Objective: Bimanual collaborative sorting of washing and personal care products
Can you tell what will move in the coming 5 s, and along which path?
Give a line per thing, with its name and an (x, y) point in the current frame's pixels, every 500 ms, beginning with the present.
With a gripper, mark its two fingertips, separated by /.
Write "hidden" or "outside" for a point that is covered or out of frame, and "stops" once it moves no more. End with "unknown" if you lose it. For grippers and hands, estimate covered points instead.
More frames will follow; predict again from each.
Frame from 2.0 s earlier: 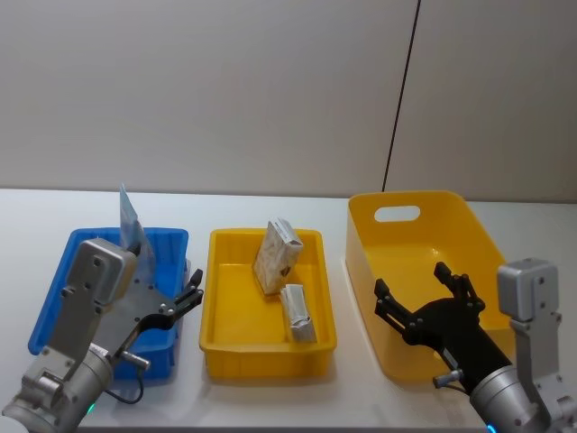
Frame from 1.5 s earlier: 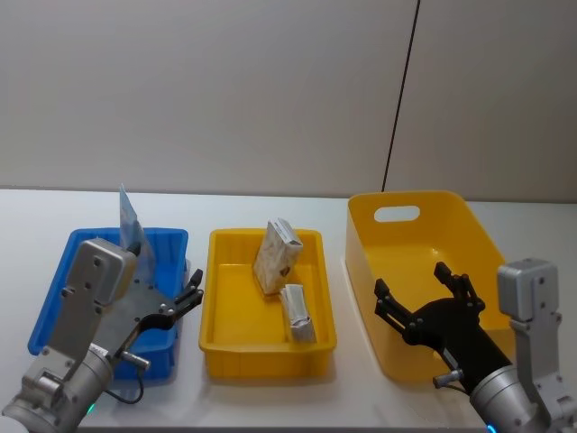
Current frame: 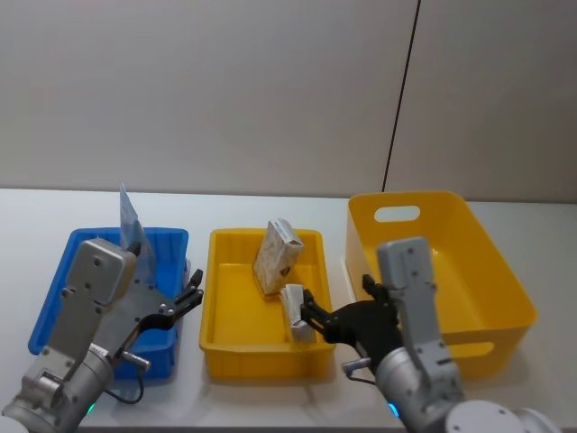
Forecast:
small beige tissue pack: (298, 316) (298, 316) (297, 315) (295, 313) (293, 311) (292, 307) (292, 288) (301, 250) (346, 229) (400, 214) (413, 234)
robot's right gripper: (304, 293)/(361, 278) (273, 308)/(328, 293) (259, 316)/(312, 300) (259, 319)/(312, 304) (269, 316)/(307, 305) (280, 310)/(300, 304) (279, 290)/(299, 285) (286, 250)/(307, 245) (337, 209)/(359, 207) (390, 215)/(412, 214) (402, 233)/(423, 232)

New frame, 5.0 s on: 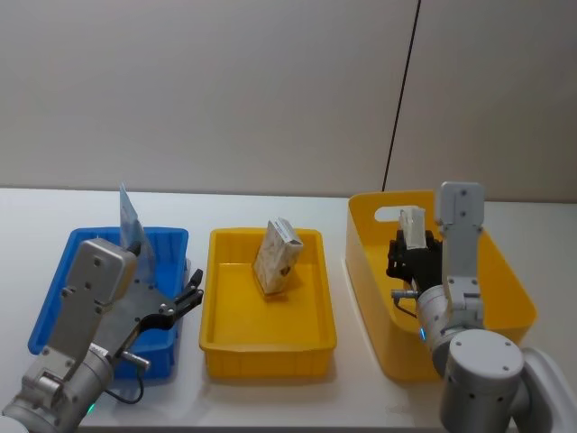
small beige tissue pack: (413, 234) (421, 302) (423, 316) stops
light blue refill pouch: hidden hidden hidden hidden hidden (108, 298) (108, 298) (108, 298) (108, 297) (107, 293) (111, 282)
robot's left gripper: (140, 246)/(198, 275) (140, 246)/(198, 275) (140, 246)/(198, 275) (139, 246)/(197, 275) (109, 245)/(170, 270) (77, 254)/(140, 275) (65, 272)/(127, 290) (65, 280)/(125, 296) (77, 280)/(132, 295) (95, 282)/(125, 291) (105, 282)/(123, 287)
robot's right gripper: (402, 233)/(423, 232) (396, 239)/(432, 239) (385, 239)/(443, 237) (379, 232)/(437, 229) stops

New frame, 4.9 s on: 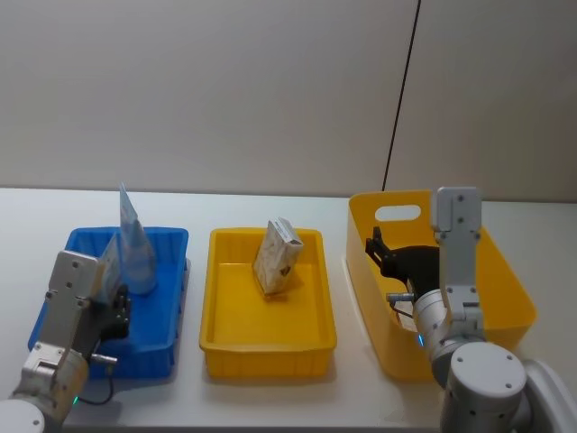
light blue refill pouch: (109, 288) (118, 259) (136, 222) (190, 202) (261, 201) (285, 202) (296, 203) (298, 204) stops
robot's left gripper: (104, 284)/(122, 289) (113, 256)/(129, 261) (134, 206)/(150, 214) (191, 186)/(206, 196) (263, 186)/(278, 198) (291, 187)/(305, 199) (299, 187)/(313, 199) stops
robot's right gripper: (376, 229)/(435, 226) (376, 229)/(435, 226) (376, 229)/(435, 226) (376, 229)/(435, 226) (376, 229)/(435, 226) (374, 230)/(433, 226) (354, 240)/(412, 230) (325, 259)/(379, 237) (297, 268)/(347, 234) (283, 264)/(330, 224) (267, 258)/(311, 216)

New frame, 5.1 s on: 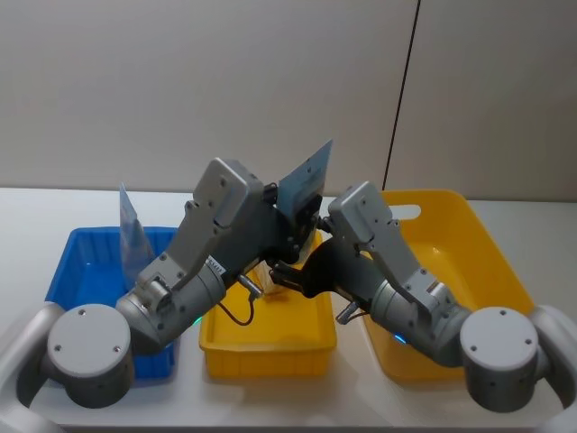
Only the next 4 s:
light blue refill pouch: (300, 204) (301, 209) (302, 207) (325, 200) (361, 202) (406, 211) (451, 219) (450, 241) (418, 270)
robot's left gripper: (302, 187)/(316, 199) (300, 183)/(321, 201) (289, 173)/(332, 211) (285, 171)/(336, 215) stops
robot's right gripper: (264, 256)/(306, 216) (260, 248)/(287, 221) (261, 243)/(289, 217) (282, 234)/(312, 212) (320, 227)/(350, 211) (366, 227)/(398, 218) (414, 244)/(445, 240) (440, 261)/(473, 260) (429, 258)/(484, 257)

